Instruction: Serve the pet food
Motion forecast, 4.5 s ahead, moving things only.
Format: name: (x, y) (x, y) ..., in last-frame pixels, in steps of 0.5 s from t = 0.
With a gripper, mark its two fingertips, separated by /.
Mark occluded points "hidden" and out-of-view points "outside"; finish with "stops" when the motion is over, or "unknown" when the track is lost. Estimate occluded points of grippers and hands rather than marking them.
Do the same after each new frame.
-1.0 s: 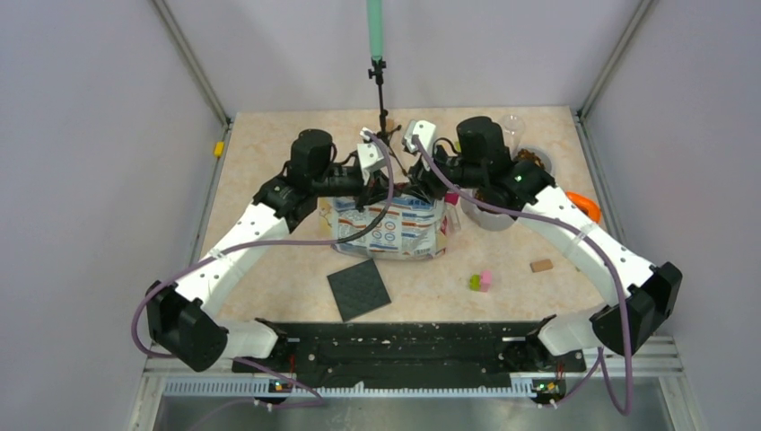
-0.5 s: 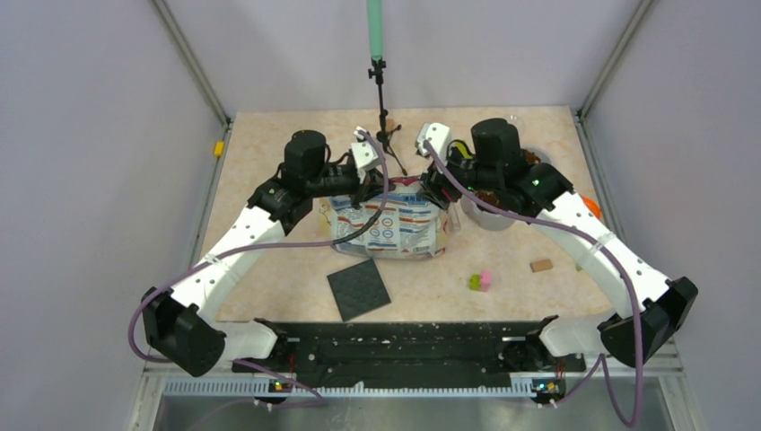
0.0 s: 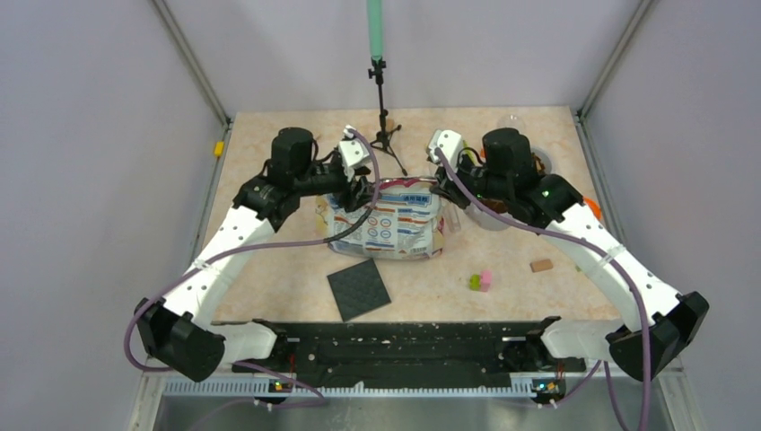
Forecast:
printed pet food bag: (384, 219) (382, 217) (382, 216) (382, 214) (361, 189) (354, 183) stops
robot's left gripper: (372, 175)/(380, 194) (351, 175)/(357, 184) (326, 168)/(342, 187) (333, 179)/(333, 179) (309, 153)/(309, 153) (271, 137)/(302, 142) (265, 115)/(300, 120) (211, 137)/(251, 122) (224, 213)/(257, 189) unknown
robot's right gripper: (432, 187)/(433, 186) (430, 185)/(431, 184) (430, 184)/(431, 183) (427, 181)/(428, 180) (399, 147)/(400, 146) (388, 139)/(397, 126) (393, 134)/(411, 107) (449, 129)/(489, 110) (483, 162)/(527, 163) unknown

